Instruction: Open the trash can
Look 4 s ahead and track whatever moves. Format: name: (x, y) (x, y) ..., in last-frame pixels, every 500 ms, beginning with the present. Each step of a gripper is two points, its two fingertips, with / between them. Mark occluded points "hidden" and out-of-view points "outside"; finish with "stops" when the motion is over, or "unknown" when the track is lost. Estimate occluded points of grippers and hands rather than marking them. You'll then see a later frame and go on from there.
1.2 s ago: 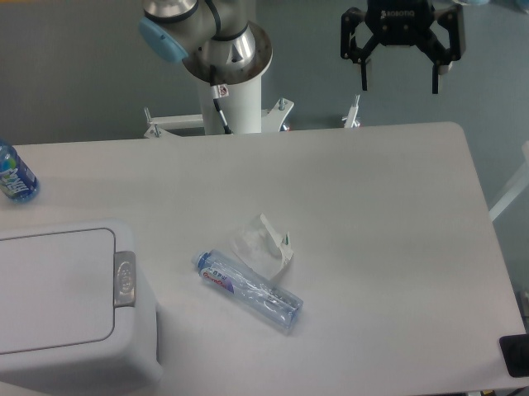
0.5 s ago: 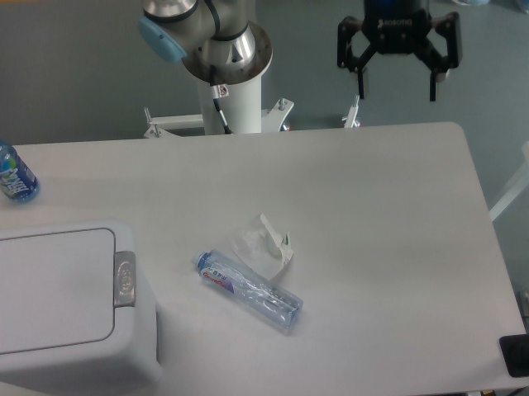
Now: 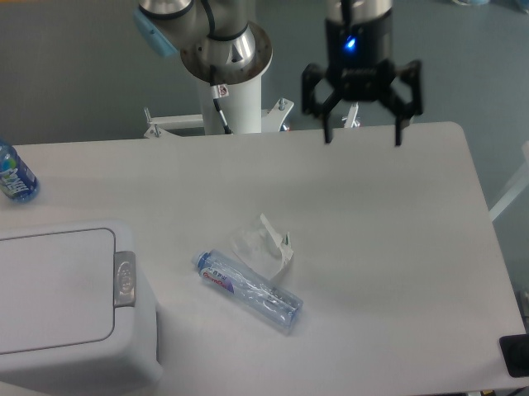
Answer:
gripper: (406, 140)/(341, 140) (338, 207)/(272, 211) (259, 256)/(192, 263) (210, 268)/(141, 273) (201, 275)/(133, 280) (202, 280)/(134, 284) (202, 281)/(135, 286) (204, 282)/(137, 287) (209, 280)/(142, 285)

